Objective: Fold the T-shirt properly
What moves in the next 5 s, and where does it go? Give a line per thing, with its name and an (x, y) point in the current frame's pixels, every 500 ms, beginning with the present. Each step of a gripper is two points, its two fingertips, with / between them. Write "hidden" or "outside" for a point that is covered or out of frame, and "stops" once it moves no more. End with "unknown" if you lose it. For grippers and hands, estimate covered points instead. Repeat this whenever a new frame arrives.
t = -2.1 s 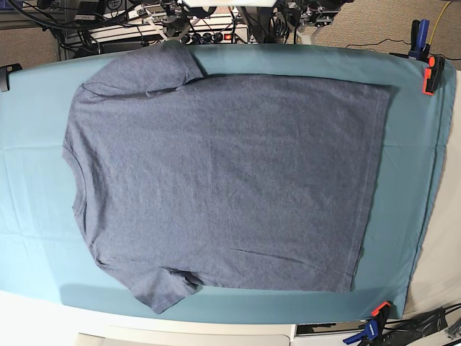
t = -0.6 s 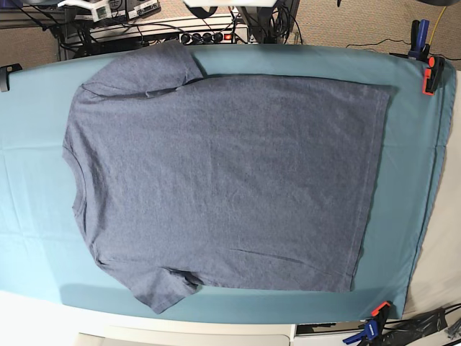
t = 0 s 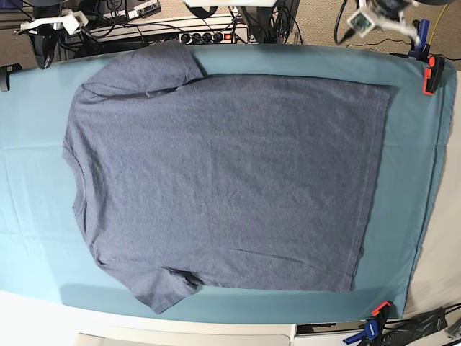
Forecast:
robot's left gripper: (360, 26)/(360, 26) (368, 79)/(367, 79) (373, 85)/(368, 79) stops
robot's right gripper: (38, 62)/(37, 62) (51, 87)/(51, 87) (67, 86)/(67, 86) (81, 70)/(81, 70) (86, 60)/(84, 67) (62, 88)/(57, 95) (78, 65)/(70, 81) (75, 75)/(69, 91) (103, 78)/(99, 93) (92, 70)/(91, 85) (91, 66)/(92, 81)

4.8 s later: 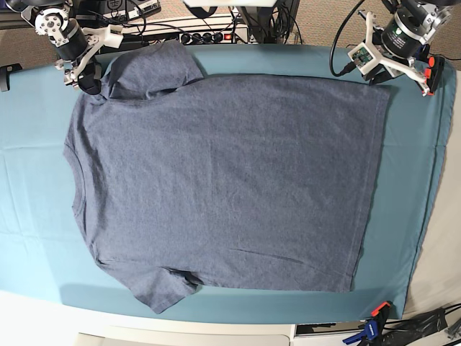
robot's left gripper: (374, 87)/(370, 81) (374, 87)/(370, 82) (377, 89)/(372, 84) (376, 89)/(372, 84) (376, 89)/(372, 84) (376, 89)/(372, 84) (376, 89)/(372, 84) (378, 90)/(374, 85) (378, 90)/(374, 85) (377, 86)/(373, 81) (372, 79)/(363, 66)
robot's right gripper: (90, 67)/(90, 81) (94, 63)/(96, 76) (105, 59)/(104, 72) (106, 60)/(106, 73) (96, 66)/(95, 79) (85, 67)/(83, 80) (97, 68)/(97, 81) (107, 72)/(106, 84) (119, 73)/(119, 74) (143, 68)/(143, 70) (125, 84)/(125, 85)

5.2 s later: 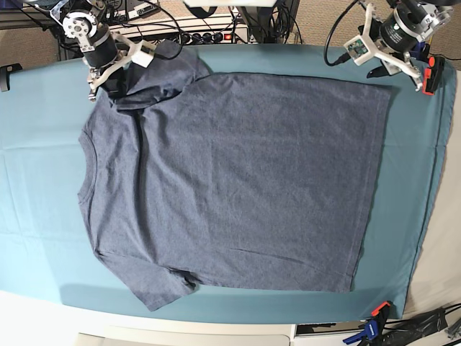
blue-grey T-shirt: (225, 178) (225, 178) (225, 178) (225, 178) (225, 178) (225, 178) (225, 171) (225, 168) (225, 165) (224, 158) (223, 154)
robot's left gripper: (372, 79)/(364, 66) (383, 82)/(377, 70) (365, 91)/(362, 80) (370, 97)/(367, 87) (381, 97)/(379, 86) (381, 92)/(380, 91) (384, 81)/(384, 80) (382, 79)/(382, 78) (384, 74)/(383, 73) (385, 67)/(385, 66) (384, 58)/(384, 57)
robot's right gripper: (115, 94)/(114, 95) (113, 96)/(112, 97) (113, 95)/(112, 97) (113, 95)/(112, 97) (113, 95)/(112, 96) (110, 102)/(109, 103) (101, 92)/(100, 93) (97, 79)/(97, 80) (106, 65)/(106, 66) (101, 54)/(100, 55) (98, 49)/(98, 50)

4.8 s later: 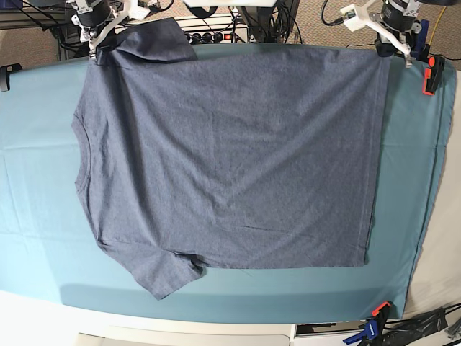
blue-grey T-shirt: (223, 154) (223, 155) (221, 169) (220, 182) (220, 189) (220, 192) stops
robot's left gripper: (382, 58)/(382, 56) (386, 67)/(385, 66) (399, 110)/(399, 109) (392, 122)/(391, 120) (398, 139)/(398, 138) (398, 144)/(398, 143) (395, 157)/(394, 156) (392, 154)/(391, 153) (396, 164)/(386, 145) (393, 153)/(381, 135) (386, 119)/(377, 100)
robot's right gripper: (100, 48)/(100, 49) (96, 57)/(96, 58) (111, 113)/(111, 115) (114, 146)/(114, 147) (113, 156)/(112, 157) (112, 170)/(112, 171) (108, 161)/(107, 162) (109, 161)/(108, 162) (109, 161)/(100, 171) (101, 172)/(91, 182) (59, 133)/(51, 145)

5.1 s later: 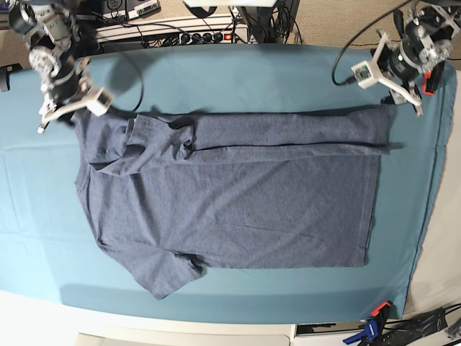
blue-grey T-shirt: (220, 193) (220, 193) (220, 193) (220, 193) (220, 193) (220, 193) (220, 193) (220, 193) (220, 188) (218, 174) (216, 160)
robot's left gripper: (386, 110)/(376, 91) (380, 99)/(371, 80) (380, 99)/(371, 80) (381, 105)/(373, 85) (385, 127)/(376, 109) (383, 129)/(373, 111) (369, 137)/(362, 121) (387, 133)/(381, 119) (382, 122)/(381, 120) (384, 106)/(383, 104) (383, 84)/(383, 82)
robot's right gripper: (67, 120)/(59, 132) (91, 88)/(81, 103) (87, 107)/(76, 122) (77, 119)/(76, 120) (72, 121)/(72, 122) (72, 121)/(72, 122) (72, 121)/(72, 122) (72, 121)/(71, 122) (72, 120)/(71, 121) (57, 123)/(57, 124) (60, 83)/(59, 84)

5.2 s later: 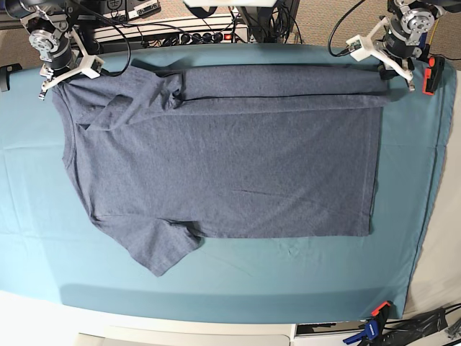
robot's left gripper: (384, 77)/(384, 75) (385, 73)/(385, 71) (389, 76)/(386, 68) (393, 66)/(389, 49) (398, 127)/(390, 110) (431, 204)/(416, 188) (449, 252)/(433, 245) (428, 259)/(417, 266) (400, 280)/(389, 287) (373, 237)/(361, 243) (371, 224)/(360, 230)
robot's right gripper: (59, 74)/(59, 75) (58, 67)/(58, 68) (58, 62)/(50, 77) (65, 49)/(56, 65) (25, 135)/(8, 146) (10, 169)/outside (3, 188)/outside (40, 231)/(26, 226) (81, 252)/(64, 251) (91, 249)/(74, 249) (94, 235)/(77, 236)

